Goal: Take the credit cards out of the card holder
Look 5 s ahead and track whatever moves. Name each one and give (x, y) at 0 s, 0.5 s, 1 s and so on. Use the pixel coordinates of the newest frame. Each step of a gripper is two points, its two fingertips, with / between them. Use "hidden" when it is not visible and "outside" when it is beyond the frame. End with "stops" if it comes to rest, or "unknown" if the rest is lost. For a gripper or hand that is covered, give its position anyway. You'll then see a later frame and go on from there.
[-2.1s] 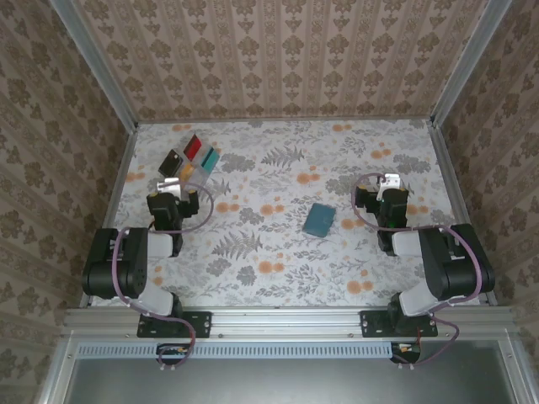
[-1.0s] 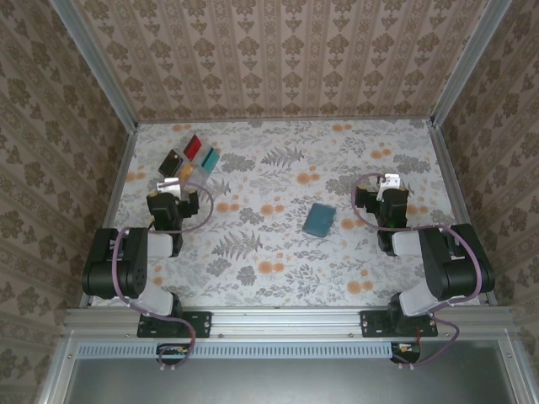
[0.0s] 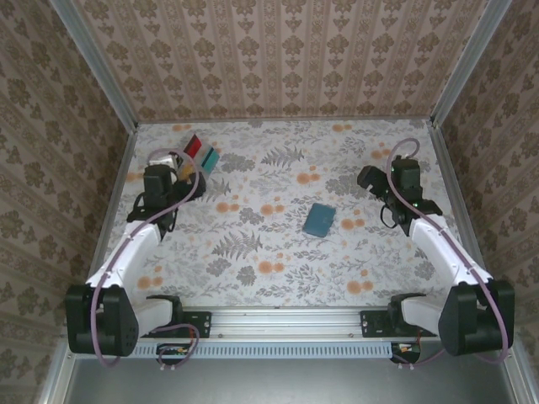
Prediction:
teal card holder: (319, 220) (316, 218) (312, 216) (309, 215) (312, 213) (315, 212) (318, 211) (316, 217) (314, 223) (311, 226) (307, 226)
robot's left gripper: (167, 185)/(196, 177) (217, 200)/(243, 195) (235, 202)/(260, 196) (238, 198)/(263, 192) (228, 197)/(254, 189) (214, 200)/(239, 189) (207, 204)/(233, 192) (207, 205)/(232, 194) (208, 205)/(233, 194) (240, 206)/(261, 199) (275, 211)/(290, 208)
robot's right gripper: (366, 174)/(389, 187) (325, 209)/(341, 222) (322, 215)/(334, 225) (317, 214)/(321, 217) (325, 194)/(330, 195) (308, 207)/(315, 204) (297, 201)/(316, 198) (301, 197)/(325, 199) (278, 216)/(297, 213) (312, 212)/(331, 216) (315, 219)/(329, 227)

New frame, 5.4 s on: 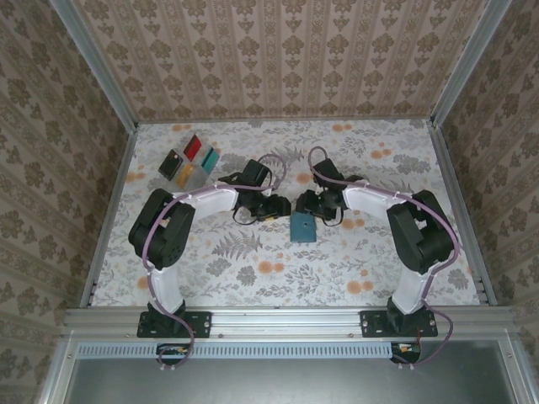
teal card holder: (303, 226) (303, 226) (303, 226) (302, 225) (300, 223) (300, 222) (300, 221) (298, 220) (292, 220) (290, 223) (284, 223)
robot's left gripper: (277, 217)/(289, 215) (284, 230)/(294, 227) (288, 228)/(298, 225) (287, 230)/(295, 227) (288, 227)/(292, 225) (290, 223)/(291, 222) (291, 222)/(291, 222) (288, 221)/(289, 221) (283, 221)/(283, 221) (269, 222)/(285, 216) (235, 203)/(259, 194)
robot's right gripper: (300, 210)/(314, 215) (307, 220)/(318, 222) (306, 225)/(314, 228) (303, 225)/(312, 227) (302, 224)/(311, 227) (298, 218)/(313, 222) (297, 220)/(309, 222) (300, 219)/(309, 220) (310, 220)/(318, 221) (303, 219)/(308, 220) (301, 213)/(302, 213)

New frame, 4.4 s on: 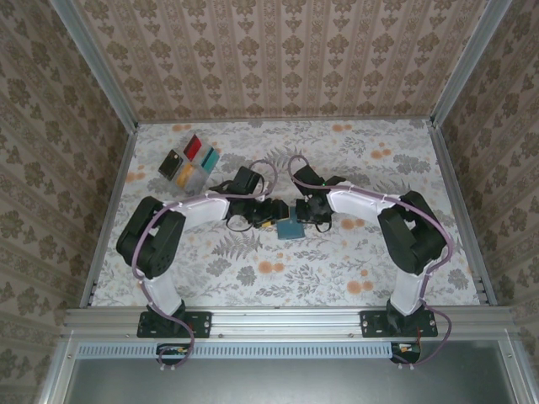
teal card holder: (290, 223) (287, 223) (275, 222) (277, 224) (279, 225) stops
robot's left gripper: (274, 222)/(287, 217) (240, 207)/(264, 198) (220, 205)/(243, 194) (229, 211)/(249, 201) (273, 218)/(283, 214) (292, 216)/(295, 215) (291, 221)/(292, 221) (264, 212)/(268, 210) (260, 221)/(263, 220) stops
robot's right gripper: (303, 219)/(310, 220) (303, 216)/(305, 216) (276, 212)/(278, 212) (294, 215)/(296, 215) (307, 217)/(310, 218) (309, 209)/(316, 210) (303, 213)/(308, 214) (284, 215)/(289, 216) (278, 220)/(283, 221) stops

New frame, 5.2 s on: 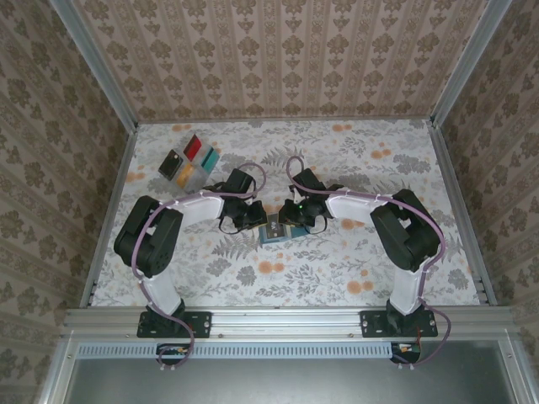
black credit card: (275, 226) (275, 226) (275, 226) (279, 225) (280, 225) (280, 225) (280, 225) (281, 225) (283, 222) (292, 208) (288, 186)
robot's left gripper: (262, 224)/(265, 223) (263, 224)/(265, 224) (263, 224)/(265, 223) (261, 223)/(264, 222) (266, 218)/(268, 217) (266, 218)/(271, 216) (269, 224)/(271, 223) (268, 224)/(271, 223) (268, 224)/(272, 222) (259, 213)/(273, 209) (272, 193)/(284, 186)
robot's right gripper: (281, 221)/(286, 222) (281, 222)/(285, 223) (283, 222)/(283, 222) (289, 223)/(289, 223) (285, 222)/(290, 224) (285, 221)/(290, 223) (286, 221)/(290, 223) (284, 221)/(287, 223) (293, 222)/(293, 222) (299, 205)/(300, 205) (297, 180)/(297, 180)

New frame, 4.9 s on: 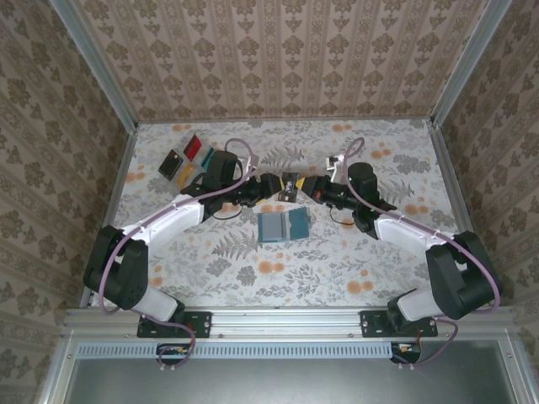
black credit card: (288, 187) (286, 181) (286, 180) (238, 172) (191, 165) (172, 162) stops
robot's left gripper: (270, 195)/(283, 188) (279, 185)/(283, 181) (278, 181)/(279, 181) (253, 177)/(253, 177) (177, 165)/(177, 165) (165, 164)/(165, 164) (164, 156)/(164, 156) (165, 161)/(165, 161) (166, 164)/(173, 167) (149, 153)/(166, 156) (155, 164)/(170, 166)
robot's right gripper: (298, 184)/(298, 184) (295, 178)/(295, 178) (293, 175)/(295, 180) (296, 182)/(312, 195) (297, 185)/(316, 196) (295, 187)/(314, 199) stops

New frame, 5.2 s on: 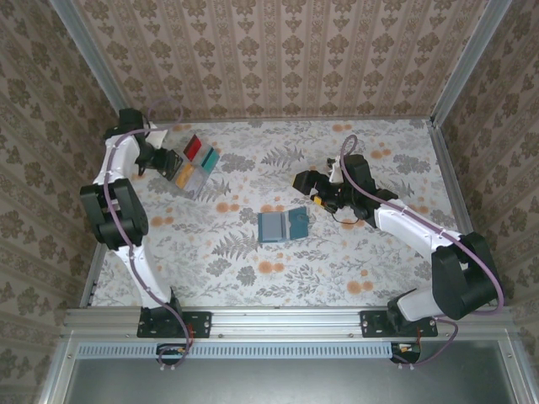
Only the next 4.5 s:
robot's left gripper: (159, 165)/(171, 166) (163, 165)/(169, 166) (165, 163)/(169, 164) (154, 159)/(171, 162) (143, 156)/(173, 154) (182, 189)/(210, 183) (219, 202)/(238, 195) (255, 221)/(265, 217) (264, 229)/(272, 226) (266, 229)/(275, 225)
robot's right gripper: (293, 185)/(310, 198) (293, 185)/(310, 198) (293, 185)/(310, 198) (293, 186)/(311, 198) (271, 201)/(293, 205) (271, 226)/(290, 225) (280, 230)/(295, 228) (284, 229)/(296, 228) stops

